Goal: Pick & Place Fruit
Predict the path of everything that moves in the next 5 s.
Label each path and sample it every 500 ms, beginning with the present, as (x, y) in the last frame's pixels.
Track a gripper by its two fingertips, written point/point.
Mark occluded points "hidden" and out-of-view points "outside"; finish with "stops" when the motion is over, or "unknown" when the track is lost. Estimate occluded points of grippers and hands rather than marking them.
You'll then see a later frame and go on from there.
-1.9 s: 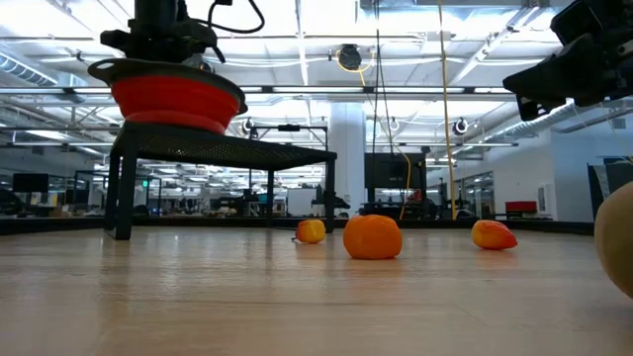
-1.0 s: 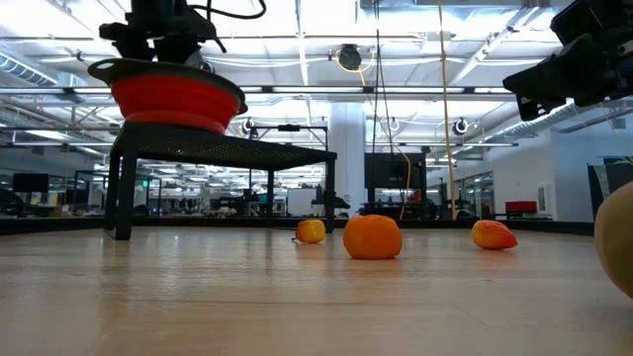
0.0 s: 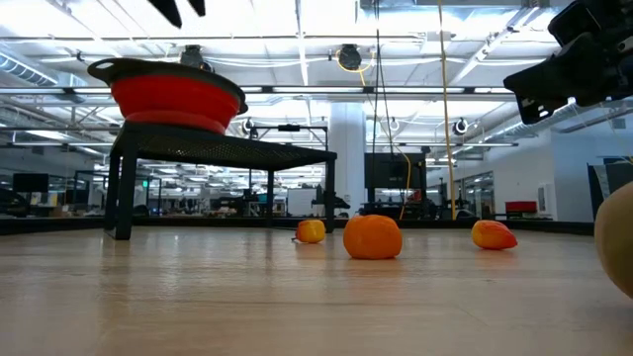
robot's left gripper: (182, 29)/(202, 17) (185, 4)/outside outside outside outside outside outside outside outside outside (93, 8)/(91, 6)
robot's right gripper: (506, 85)/(506, 85) (507, 85)/(507, 85) (508, 76)/(508, 76) (503, 79)/(503, 79) (488, 68)/(488, 68) (480, 82)/(480, 82) (481, 115)/(481, 115) (473, 115)/(473, 115) (499, 144)/(499, 144) (479, 145)/(480, 146) (466, 144)/(472, 153)

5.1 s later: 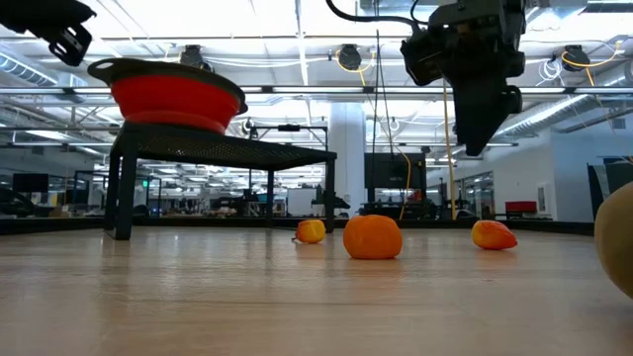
red-orange pointed fruit: (493, 235) (493, 235) (493, 235) (493, 235) (491, 233) (483, 225) hidden hidden hidden (320, 9) (317, 49)
robot's left gripper: (91, 13)/(91, 13) (82, 16)/(82, 16) (85, 12)/(81, 9) (85, 10)/(82, 7) (85, 10)/(83, 7) (86, 10)/(83, 7) (85, 10)/(82, 7) (85, 9)/(82, 7) (85, 10)/(82, 7) outside outside
robot's right gripper: (466, 144)/(474, 154) (483, 162)/(495, 174) (484, 207)/(498, 219) (489, 231)/(502, 241) (492, 237)/(501, 242) (484, 218)/(489, 228) outside outside outside (316, 6)/(313, 22) (315, 49)/(317, 54)

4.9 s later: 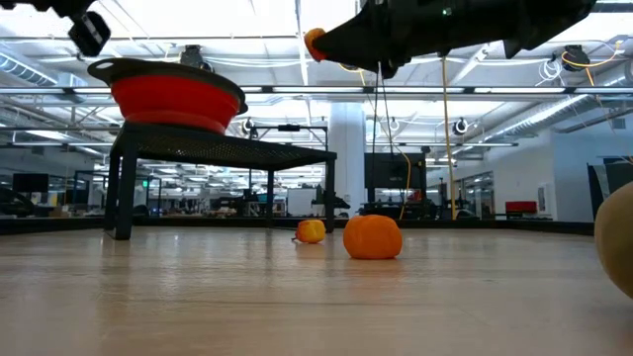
red-orange pointed fruit: (316, 44) (319, 65) (323, 75) (325, 71) (327, 67) (327, 67) (327, 68) (327, 67) (327, 66) (320, 72) (306, 63)
robot's left gripper: outside outside outside outside outside (312, 57)/(344, 17) (313, 79)/(350, 41) (307, 88)/(344, 55) (312, 97)/(350, 64) (324, 86)/(341, 71) (313, 93)/(325, 83)
robot's right gripper: (314, 46)/(317, 53) (319, 68)/(322, 71) (323, 80)/(325, 82) (326, 73)/(327, 74) (328, 74)/(328, 73) (328, 73)/(328, 73) (329, 74)/(328, 73) (328, 71)/(328, 71) (328, 72)/(328, 72) (328, 72)/(328, 72) (335, 89)/(334, 89)

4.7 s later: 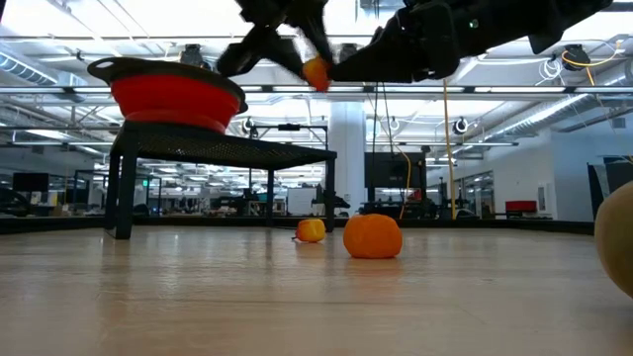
red-orange pointed fruit: (316, 74) (299, 55) (281, 36) (270, 21) (264, 11) hidden hidden hidden (194, 12) (167, 36) hidden
robot's left gripper: (324, 86)/(336, 75) (302, 94)/(313, 85) (289, 54)/(298, 44) (276, 27)/(284, 16) (277, 12)/(281, 4) outside outside outside outside (174, 52)/(183, 49) (149, 68)/(158, 65)
robot's right gripper: (330, 75)/(329, 75) (343, 107)/(342, 109) (368, 126)/(367, 127) (412, 66)/(411, 66) (460, 47)/(460, 47) (505, 68)/(505, 68) (528, 95)/(528, 95) (532, 103)/(532, 103) stops

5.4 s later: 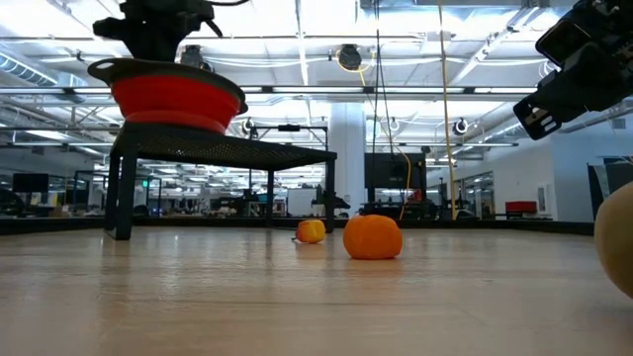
robot's left gripper: (155, 85)/(163, 84) (150, 86)/(159, 85) (149, 86)/(159, 85) (141, 81)/(161, 76) (198, 36)/(215, 17) outside outside (304, 53)/(342, 12) (306, 117)/(349, 86) (322, 110)/(363, 76) (342, 90)/(375, 57)
robot's right gripper: (532, 101)/(532, 101) (533, 103)/(533, 103) (532, 102)/(532, 102) (509, 110)/(509, 110) (497, 119)/(497, 119) stops

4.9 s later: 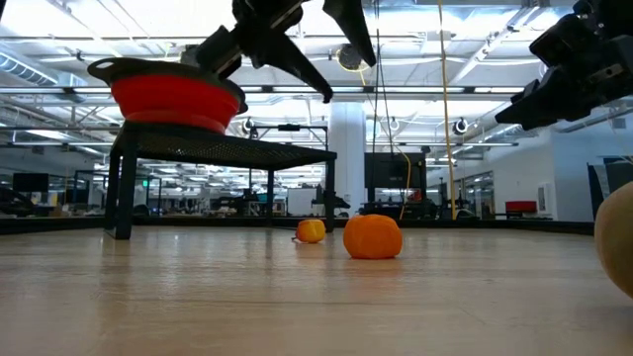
small yellow-red fruit: (311, 231) (311, 231) (311, 231) (311, 231) (311, 231) (311, 231) (311, 231) (311, 231) (310, 231) (310, 231) (313, 219)
robot's left gripper: (338, 96)/(374, 64) (339, 120)/(378, 96) (319, 178)/(355, 161) (304, 184)/(340, 171) (296, 184)/(331, 171) (300, 215)/(333, 201) (298, 218)/(331, 207) (294, 235)/(326, 224) (289, 234)/(322, 224) (292, 233)/(319, 226) (296, 231)/(316, 226)

